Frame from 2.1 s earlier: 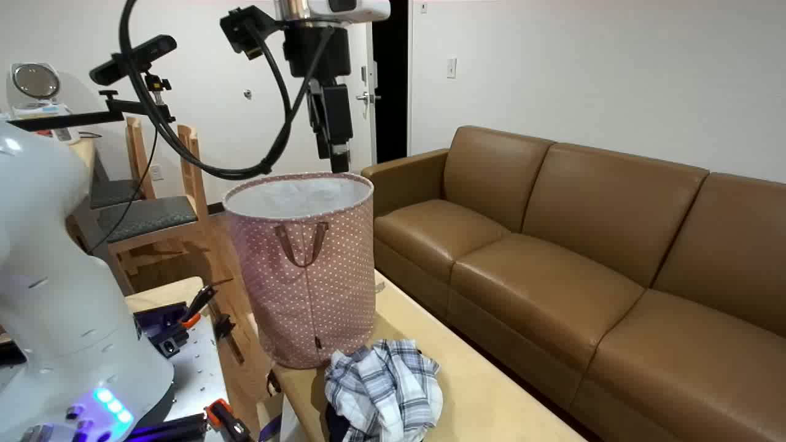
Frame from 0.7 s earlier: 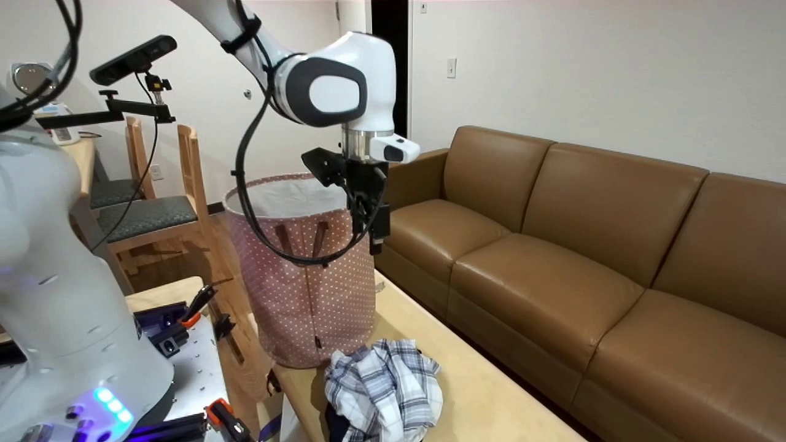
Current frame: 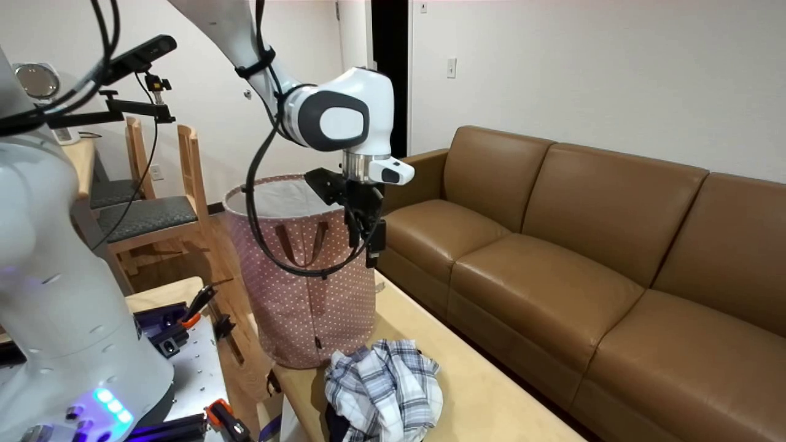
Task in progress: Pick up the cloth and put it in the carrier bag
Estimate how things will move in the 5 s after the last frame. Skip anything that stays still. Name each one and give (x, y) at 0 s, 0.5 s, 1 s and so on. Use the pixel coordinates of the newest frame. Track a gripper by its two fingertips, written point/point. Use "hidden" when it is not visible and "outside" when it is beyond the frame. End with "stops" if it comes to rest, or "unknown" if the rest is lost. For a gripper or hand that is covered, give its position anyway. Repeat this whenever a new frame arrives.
white plaid cloth: (383, 392) (383, 392) (383, 392) (383, 392) (383, 392) (383, 392) (385, 394) (388, 396) (385, 396) (389, 386) (404, 368)
gripper: (371, 267)/(355, 248) (353, 318)/(340, 294) (337, 356)/(328, 330) (340, 365)/(334, 338) (352, 374)/(346, 346) (368, 383)/(359, 355) (378, 400)/(367, 373) (384, 400)/(376, 385) (380, 396)/(378, 391) (369, 394)/(368, 390) (391, 362)/(389, 358)

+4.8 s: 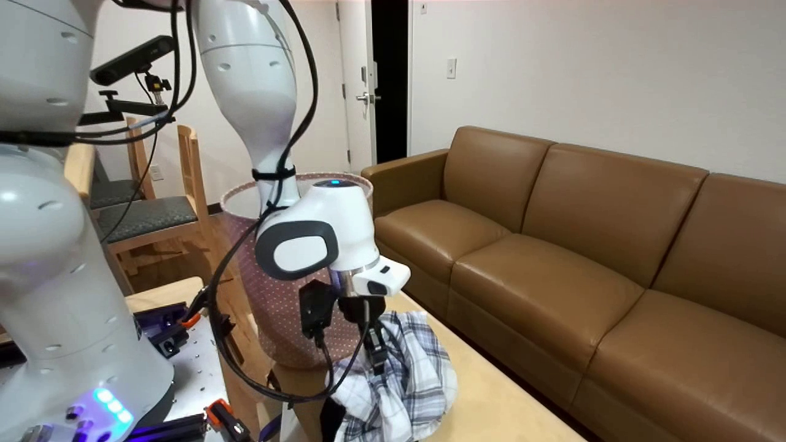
white plaid cloth: (393, 378) (420, 352) (447, 326) (471, 299) (470, 260) (468, 223) (462, 217) (430, 201) (382, 176) (364, 154) (335, 120)
gripper: (379, 373)/(377, 369) (393, 358)/(391, 355) (416, 343)/(413, 340) (452, 285)/(449, 284) (454, 265)/(450, 265) (454, 208)/(450, 208) (451, 205)/(447, 205) (421, 187)/(417, 187) (377, 156)/(372, 156) (364, 135)/(359, 135) (334, 88)/(329, 89)

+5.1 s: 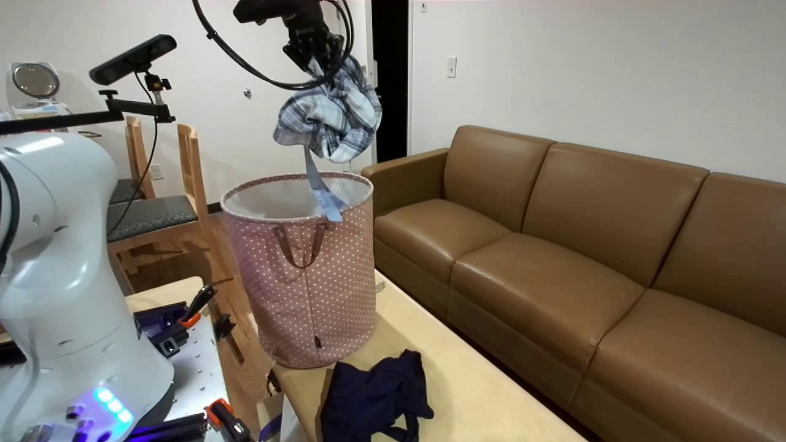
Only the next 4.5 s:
white plaid cloth: (330, 115) (322, 132) (318, 153) (316, 177) (314, 200) hidden hidden hidden hidden hidden
gripper: (331, 90)/(327, 90) (327, 103)/(323, 103) (317, 147)/(313, 147) (316, 183)/(313, 183) (309, 200)/(306, 199) (307, 201)/(304, 200) (304, 209)/(295, 206) (310, 193)/(287, 187) (315, 154)/(287, 148) (326, 171)/(302, 160)

